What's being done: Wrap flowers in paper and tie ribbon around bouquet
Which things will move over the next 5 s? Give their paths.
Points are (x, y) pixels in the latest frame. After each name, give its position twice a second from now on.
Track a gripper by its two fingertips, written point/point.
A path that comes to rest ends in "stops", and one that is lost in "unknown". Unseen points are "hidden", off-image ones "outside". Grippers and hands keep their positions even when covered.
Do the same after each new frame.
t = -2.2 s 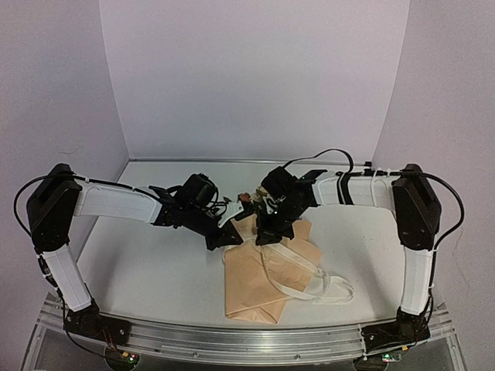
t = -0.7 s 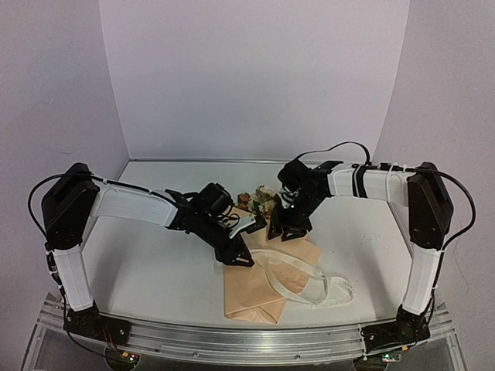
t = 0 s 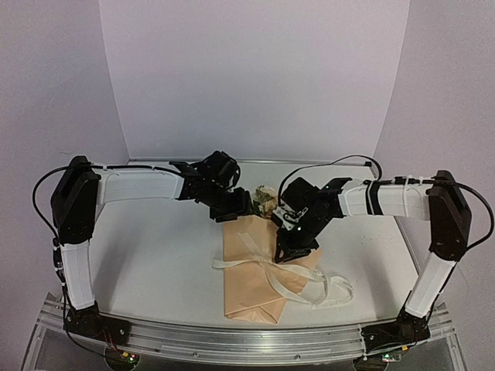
paper-wrapped flower bouquet: (265, 254) (265, 254) (265, 254) (265, 254) (265, 254) (265, 254) (264, 254) (262, 254) (259, 252) (257, 244) (256, 241)
cream printed ribbon: (293, 278) (293, 278) (293, 280) (293, 278) (288, 272) (285, 269) (281, 263) (270, 252) (265, 257) (269, 256) (271, 256)
left gripper: (252, 214)/(251, 210) (247, 239)/(251, 237) (244, 252)/(256, 251) (246, 250)/(255, 250) (247, 235)/(251, 235) (231, 223)/(234, 223) (212, 217)/(214, 216) (182, 227)/(184, 226) (143, 243)/(144, 241) (115, 241)/(117, 239) (107, 244)/(109, 241)
right gripper: (275, 261)/(279, 263) (295, 259)/(298, 260) (315, 260)/(320, 264) (326, 274)/(334, 279) (336, 284)/(341, 288) (340, 278)/(344, 281) (341, 267)/(345, 269) (341, 248)/(345, 250) (359, 252)/(362, 254) (382, 260)/(385, 261) (391, 263)/(393, 264)

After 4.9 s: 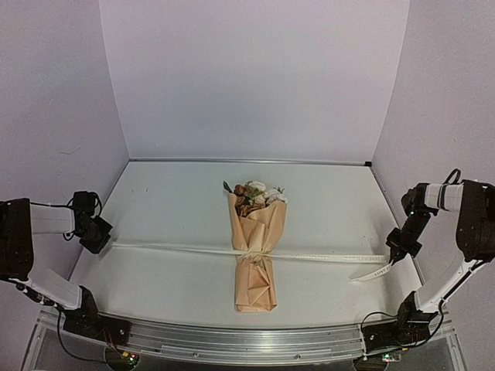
cream printed ribbon: (271, 256) (272, 257) (268, 257) (270, 259) (270, 259) (270, 259) (271, 256) (274, 251) (281, 249) (282, 251) (282, 254)
left gripper: (108, 243)/(110, 241) (103, 244)/(104, 242) (115, 230)/(119, 226) (129, 207)/(136, 200) (210, 244)/(217, 237) (216, 264)/(223, 261) (216, 259)/(221, 256) (217, 252)/(219, 250) (219, 237)/(220, 235) (222, 238)/(224, 235) (246, 246)/(247, 241)
right gripper: (390, 263)/(392, 264) (394, 264)/(396, 265) (378, 258)/(391, 264) (371, 251)/(397, 258) (327, 266)/(339, 272) (303, 280)/(320, 287) (297, 266)/(307, 271) (297, 255)/(301, 259) (307, 247)/(310, 250) (313, 249)/(317, 253) (311, 252)/(317, 255)

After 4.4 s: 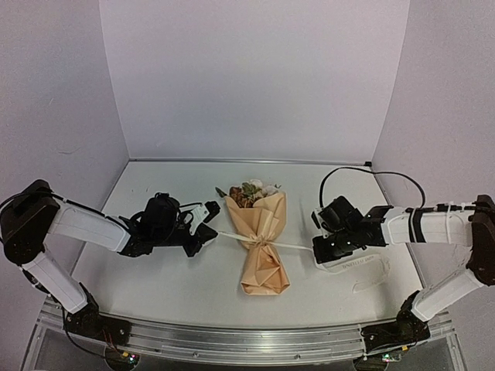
paper-wrapped flower bouquet: (259, 234) (260, 236) (261, 238) (261, 240) (265, 242) (268, 243) (268, 243) (268, 243) (267, 243) (264, 243) (262, 242)
cream printed ribbon: (282, 250) (282, 253) (283, 256) (284, 260) (289, 261) (292, 261) (292, 261) (290, 260) (287, 259) (284, 259) (281, 258)
left gripper: (216, 236)/(217, 233) (239, 244)/(241, 239) (263, 252)/(264, 245) (287, 260)/(287, 250) (298, 262)/(298, 250) (307, 262)/(308, 249) (309, 256)/(305, 238) (282, 235)/(279, 224) (257, 217)/(257, 215) stops
right gripper: (314, 248)/(316, 252) (312, 251)/(317, 255) (310, 254)/(318, 257) (308, 257)/(319, 260) (318, 258)/(331, 259) (328, 258)/(342, 259) (329, 261)/(343, 262) (311, 274)/(321, 276) (310, 277)/(319, 283) (337, 266)/(352, 276) (362, 255)/(384, 270)

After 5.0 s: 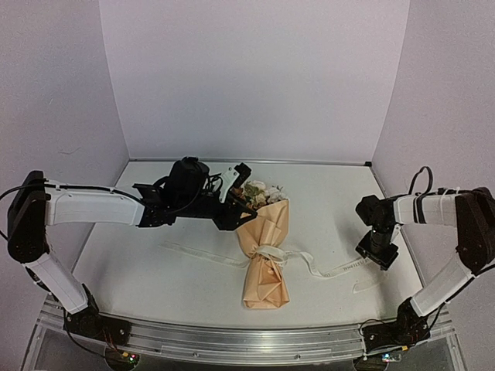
cream printed ribbon: (281, 258) (281, 258) (282, 257) (279, 254) (272, 249) (266, 245) (266, 246) (261, 243) (258, 242) stops
left gripper: (256, 216)/(257, 213) (257, 217)/(258, 215) (259, 218)/(259, 216) (259, 214)/(259, 207) (258, 207)/(257, 192) (258, 200)/(255, 176) (268, 206)/(267, 190) (266, 193)/(266, 186) (259, 190)/(260, 187) (251, 196)/(252, 193) (243, 202)/(244, 199)
right gripper: (362, 255)/(384, 270) (368, 255)/(383, 266) (375, 256)/(382, 261) (354, 242)/(357, 246) (314, 219)/(317, 222) (274, 196)/(276, 199) (270, 201)/(273, 204) (278, 210)/(291, 213) (283, 222)/(297, 224) (285, 234)/(294, 237) (287, 247)/(291, 250)

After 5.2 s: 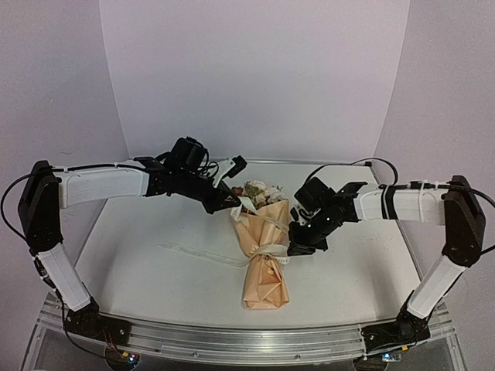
cream printed ribbon: (254, 244) (253, 248) (256, 249) (262, 249) (265, 256) stops
left gripper: (240, 204)/(241, 202) (245, 237)/(247, 234) (275, 234)/(277, 231) (298, 232)/(299, 229) (292, 256)/(294, 253) (298, 263)/(298, 259) (270, 232)/(265, 222) (267, 232)/(264, 221) (268, 236)/(267, 225) (269, 234)/(269, 227) (271, 232)/(271, 229)
right gripper: (288, 252)/(290, 255) (279, 230)/(282, 232) (277, 221)/(280, 223) (278, 224)/(281, 226) (281, 230)/(284, 232) (282, 234)/(285, 236) (282, 238)/(284, 241) (279, 239)/(282, 242) (277, 239)/(280, 242) stops

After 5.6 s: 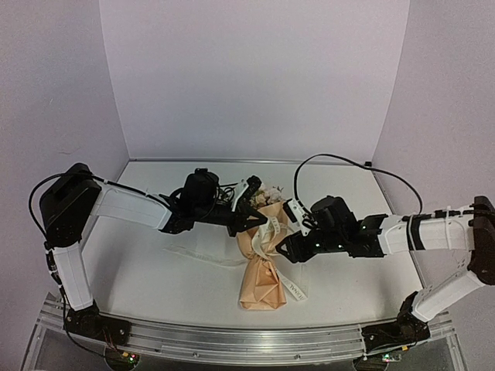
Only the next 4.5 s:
left gripper: (266, 222)/(267, 220) (265, 221)/(266, 219) (265, 222)/(266, 219) (264, 223)/(265, 220) (264, 224)/(265, 222) (264, 225)/(265, 223) (260, 224)/(261, 222) (256, 223)/(257, 220) (252, 221)/(253, 219) (245, 224)/(246, 222)
right gripper: (275, 247)/(278, 251) (264, 246)/(267, 250) (262, 251)/(264, 256) (261, 255)/(263, 258) (261, 256)/(263, 259) (262, 258)/(264, 262) (267, 258)/(269, 262) (274, 258)/(276, 262) (281, 258)/(283, 262) (289, 262)/(292, 266)

